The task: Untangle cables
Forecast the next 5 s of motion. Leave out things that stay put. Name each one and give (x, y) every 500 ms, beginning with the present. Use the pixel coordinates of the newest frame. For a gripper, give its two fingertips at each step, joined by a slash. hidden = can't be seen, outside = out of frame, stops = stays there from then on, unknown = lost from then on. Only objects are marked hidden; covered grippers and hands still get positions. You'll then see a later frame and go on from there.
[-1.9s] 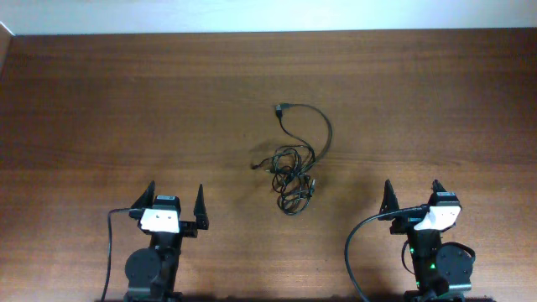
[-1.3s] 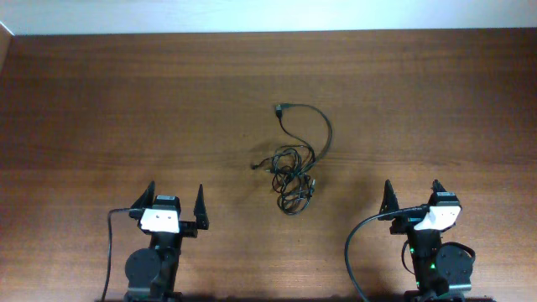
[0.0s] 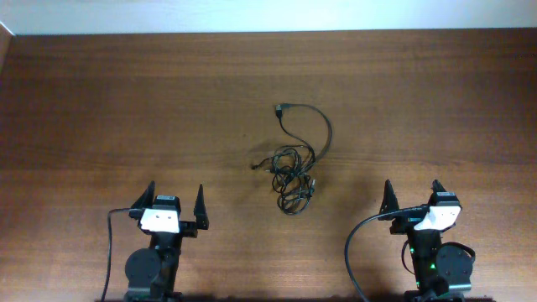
robot's left gripper: (154, 183)/(199, 186) (147, 184)/(193, 185) (200, 179)/(240, 212) (181, 157)/(229, 198) (208, 145)/(243, 174) (194, 150)/(235, 159) (198, 153)/(238, 158) stops

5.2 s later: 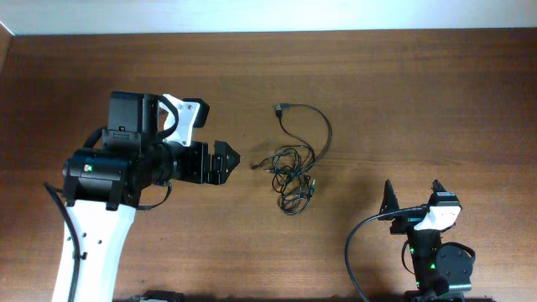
robot's left gripper: (198, 152)/(238, 158) (202, 154)/(241, 158) (229, 167)/(267, 169) (227, 169)/(265, 171) (215, 165)/(255, 168) (212, 165)/(253, 169) (211, 170)/(252, 173) (212, 169)/(253, 167) (179, 163)/(219, 149) (160, 167)/(199, 150) (160, 167)/(199, 150)
robot's right gripper: (389, 182)/(433, 182) (389, 182)/(433, 182) (389, 182)/(433, 182) (389, 182)/(433, 182) (389, 182)/(433, 182) (365, 190)/(393, 180) (420, 212)/(470, 203) (368, 182)/(402, 180) (302, 180)/(339, 179) (278, 180)/(297, 178) (273, 180)/(289, 177)

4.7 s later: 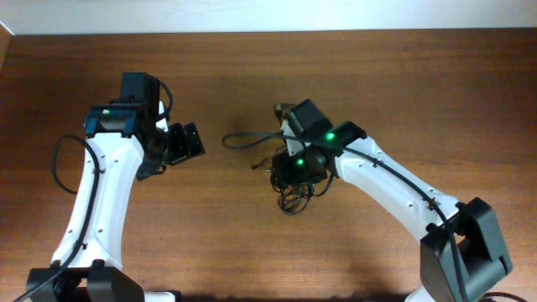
thin black cable: (290, 176) (290, 176) (291, 176) (296, 168) (303, 156) (303, 135) (335, 156) (284, 88) (300, 155) (319, 168) (287, 130)
thick black USB cable: (302, 153) (302, 153) (302, 153) (302, 149) (301, 143) (297, 135) (316, 146) (292, 111) (297, 141) (309, 149) (295, 131)
thin black USB cable: (293, 166) (293, 166) (293, 166) (296, 161) (300, 152) (299, 135) (324, 149) (280, 92) (280, 146) (300, 153) (277, 126)
robot's right gripper: (272, 181)/(290, 178) (272, 182)/(286, 180) (279, 181)/(281, 180) (268, 156)/(268, 156) (288, 81)/(288, 81) (314, 57)/(314, 57) (382, 41)/(382, 41) (417, 16)/(417, 16) (329, 23)/(330, 23) (362, 87)/(363, 87) (371, 36)/(373, 36)

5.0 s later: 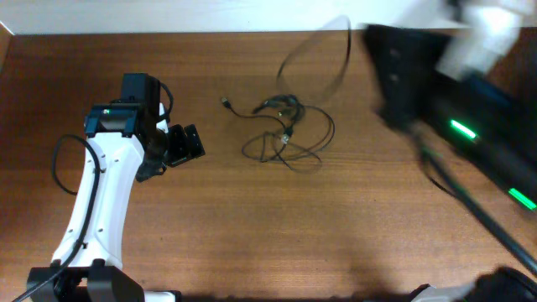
thin black cable: (287, 130) (268, 153) (268, 153) (268, 153) (268, 151) (274, 146) (303, 128) (321, 113) (298, 117) (284, 133) (266, 146)
thick black USB cable: (295, 131) (287, 136) (287, 136) (287, 136) (287, 136) (291, 136) (311, 134) (326, 133) (324, 138) (325, 146) (324, 149)
thin black USB cable: (277, 126) (265, 139) (265, 139) (265, 139) (265, 139) (271, 137) (300, 124) (321, 113) (307, 116) (297, 133) (289, 140)
robot's left gripper: (159, 169)/(199, 152) (160, 169)/(199, 152) (160, 170)/(199, 152) (160, 167)/(199, 150) (160, 166)/(199, 148) (160, 166)/(199, 148) (160, 166)/(200, 149) (160, 166)/(200, 149) (160, 167)/(200, 150) (191, 159)/(227, 150) (225, 125)/(246, 123)
robot's right gripper: (371, 36)/(373, 36) (312, 94)/(341, 90) (267, 102)/(313, 95) (276, 109)/(297, 108) (277, 122)/(292, 121) (283, 118)/(284, 118) (301, 36)/(303, 36) (306, 37)/(307, 38) (300, 49)/(301, 49) (305, 96)/(306, 96) (268, 115)/(268, 115)

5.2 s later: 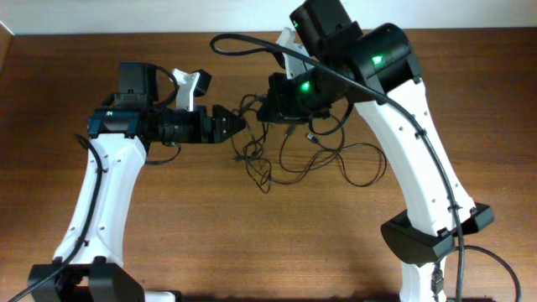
thin black cable: (257, 149) (249, 144) (245, 144) (252, 119) (262, 87) (260, 82) (253, 99) (252, 99) (252, 99) (243, 42) (234, 57)
thick black USB cable: (323, 149) (325, 145) (342, 133) (344, 147) (342, 168) (341, 173) (340, 186) stops
thin black USB cable: (285, 139) (288, 128) (330, 106) (343, 125) (346, 155) (361, 158) (366, 168) (366, 168) (366, 168) (366, 161) (360, 163)
robot's left gripper: (223, 124)/(243, 123) (233, 130)/(233, 130) (207, 136)/(207, 136) (235, 76)/(235, 76) outside outside outside outside outside outside (113, 19)/(113, 19)
robot's right gripper: (263, 116)/(263, 116) (265, 108)/(265, 108) (382, 61)/(382, 61) (413, 67)/(413, 67) (386, 113)/(387, 114) (354, 122)/(399, 134) (317, 131)/(357, 130) (266, 135)/(297, 111) (271, 119)/(283, 110) (308, 22)/(308, 22) outside

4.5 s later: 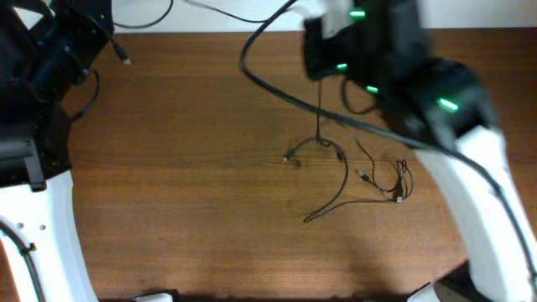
thin black cable: (243, 42) (234, 57) (224, 73) (225, 84) (235, 94) (233, 102) (233, 108) (245, 104) (259, 97) (285, 116) (285, 128)
thin black USB cable: (366, 161) (360, 163) (355, 165) stops
robot's left gripper: outside (113, 19)/(113, 19) (94, 70)/(122, 43) (71, 111)/(109, 75) (119, 123)/(158, 100) (185, 80)/(200, 72) (105, 130)/(149, 111) (81, 134)/(129, 117) (58, 156)/(98, 138) (176, 119)/(194, 103) (187, 101)/(193, 82)
robot's right gripper: (308, 22)/(308, 22) outside outside (224, 31)/(224, 31) (257, 46)/(257, 46) (267, 61)/(267, 61) (265, 67)/(265, 67) (298, 49)/(299, 49) (333, 48)/(334, 48) (333, 50)/(333, 50) (268, 59)/(268, 59)

